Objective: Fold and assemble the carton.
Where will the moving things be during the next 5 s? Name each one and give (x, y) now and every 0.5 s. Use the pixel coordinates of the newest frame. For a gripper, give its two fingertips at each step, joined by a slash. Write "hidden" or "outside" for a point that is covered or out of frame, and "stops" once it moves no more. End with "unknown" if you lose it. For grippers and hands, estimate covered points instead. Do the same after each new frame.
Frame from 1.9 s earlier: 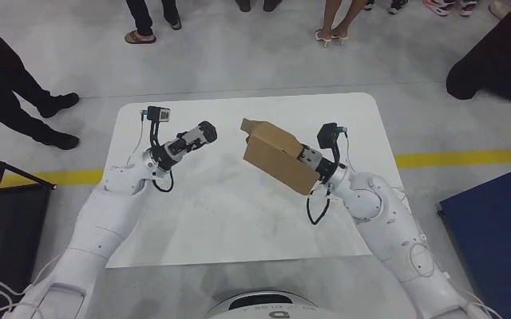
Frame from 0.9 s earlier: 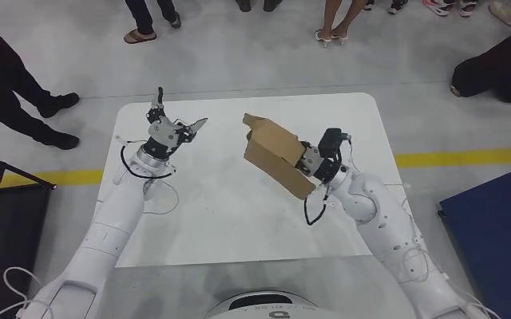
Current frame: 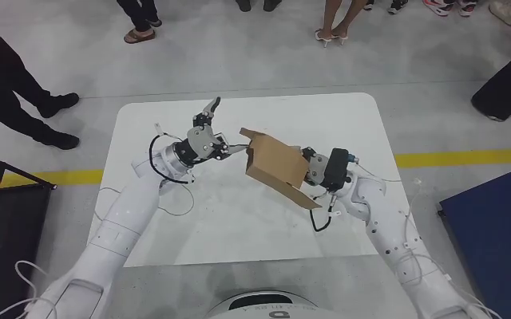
robot's left gripper: (249, 148)/(218, 97) (259, 152)/(232, 101) (260, 153)/(239, 106) (257, 143)/(245, 116) (256, 146)/(247, 121) (255, 143)/(250, 126) (253, 143)/(253, 142) (254, 156)/(250, 137) (246, 175)/(235, 118) (243, 167)/(234, 121) (244, 170)/(232, 115)
robot's right gripper: (279, 150)/(279, 150) (280, 152)/(280, 152) (279, 151)/(280, 151) (280, 148)/(280, 148) (277, 149)/(278, 149) (278, 148)/(278, 148) (277, 146)/(278, 145) (276, 144)/(276, 144) stops

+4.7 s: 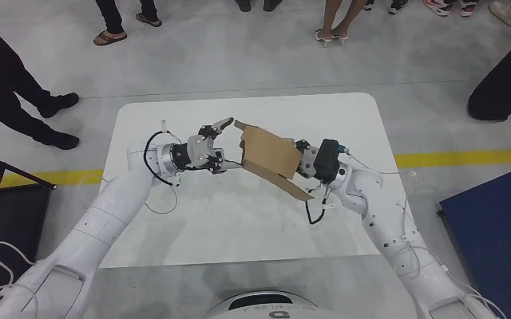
robot's left gripper: (243, 168)/(232, 117) (245, 169)/(234, 116) (250, 165)/(242, 125) (246, 164)/(239, 127) (229, 154)/(213, 102) (247, 144)/(239, 110) (260, 147)/(256, 119) (259, 152)/(255, 125) (252, 156)/(248, 125) (249, 151)/(245, 124) (249, 160)/(248, 130)

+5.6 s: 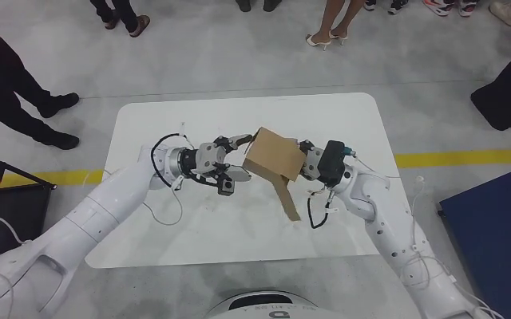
brown cardboard carton: (275, 160) (277, 158) (278, 156) (275, 156) (274, 156) (274, 156) (274, 156) (281, 159) (289, 163) (295, 167) (298, 170)
robot's left gripper: (250, 178)/(252, 135) (250, 187)/(255, 139) (252, 190)/(257, 144) (250, 190)/(255, 140) (247, 191)/(251, 140) (253, 193)/(259, 144) (234, 179)/(231, 123) (225, 167)/(212, 113) (209, 156)/(186, 103) (197, 173)/(197, 125) (182, 189)/(205, 156)
robot's right gripper: (275, 143)/(275, 142) (276, 141)/(276, 141) (276, 140)/(277, 139) (276, 140)/(276, 139) (274, 139)/(274, 139) (273, 140)/(274, 139) (274, 140)/(274, 140) (273, 148)/(273, 147) (297, 146)/(297, 145) (280, 152)/(280, 151) (283, 169)/(283, 169)

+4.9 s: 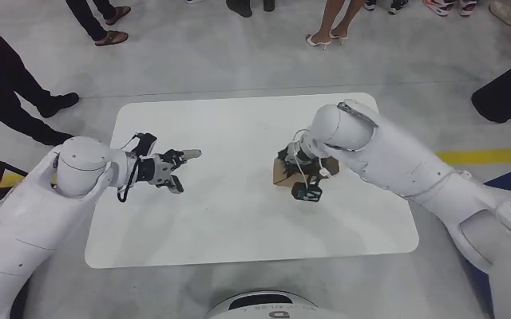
brown cardboard carton: (300, 170) (291, 170) (282, 170) (282, 170) (282, 170) (282, 170) (282, 170) (281, 171) (277, 168) (272, 166) (270, 164)
robot's left gripper: (180, 187)/(201, 151) (191, 192)/(215, 161) (201, 193)/(230, 166) (210, 180)/(240, 155) (223, 171)/(251, 145) (236, 175)/(265, 149) (241, 182)/(268, 158) (237, 182)/(262, 158) (242, 183)/(265, 163) (235, 189)/(260, 168) (223, 177)/(243, 148)
robot's right gripper: (281, 166)/(280, 166) (283, 165)/(262, 165) (293, 134)/(276, 104) (300, 152)/(298, 108) (304, 180)/(311, 125) (294, 190)/(300, 142) (310, 168)/(326, 128) (302, 196)/(304, 150) (295, 181)/(304, 141) (289, 169)/(298, 129) (292, 157)/(304, 116)

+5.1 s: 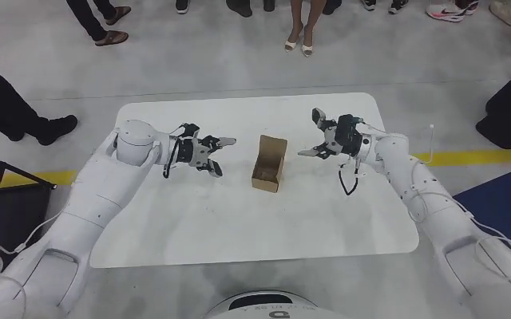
brown cardboard carton: (269, 164) (269, 164) (269, 164) (260, 163) (260, 162) (267, 162) (269, 162) (269, 163) (265, 162) (261, 156) (255, 161)
robot's left gripper: (220, 172)/(236, 139) (219, 174)/(236, 138) (221, 168)/(245, 160) (236, 167)/(262, 165) (243, 165)/(259, 167) (225, 160)/(259, 157) (219, 162)/(247, 156) (225, 165)/(256, 162) (233, 163)/(263, 164) (250, 161)/(251, 161) (243, 167)/(243, 167)
robot's right gripper: (298, 156)/(309, 112) (300, 155)/(311, 110) (304, 180)/(313, 136) (306, 185)/(318, 142) (307, 184)/(319, 141) (306, 184)/(318, 140) (300, 182)/(314, 139) (282, 181)/(294, 140) (277, 179)/(287, 138) (281, 175)/(291, 135) (289, 173)/(300, 132)

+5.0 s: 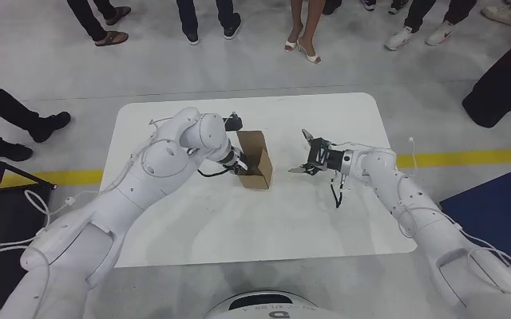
robot's left gripper: (243, 167)/(243, 167) (223, 165)/(248, 152) (201, 165)/(212, 144) (201, 165)/(212, 144) (201, 165)/(212, 144) (201, 165)/(212, 144) (205, 154)/(212, 128) (214, 153)/(225, 134) (236, 159)/(242, 142) (245, 165)/(250, 150) (240, 160)/(242, 145)
robot's right gripper: (289, 173)/(300, 132) (291, 175)/(302, 134) (280, 171)/(296, 134) (278, 162)/(299, 138) (269, 167)/(286, 154) (260, 165)/(281, 151) (257, 171)/(282, 153) (259, 167)/(286, 152) (264, 168)/(293, 158) (260, 171)/(291, 160) (256, 174)/(280, 163)

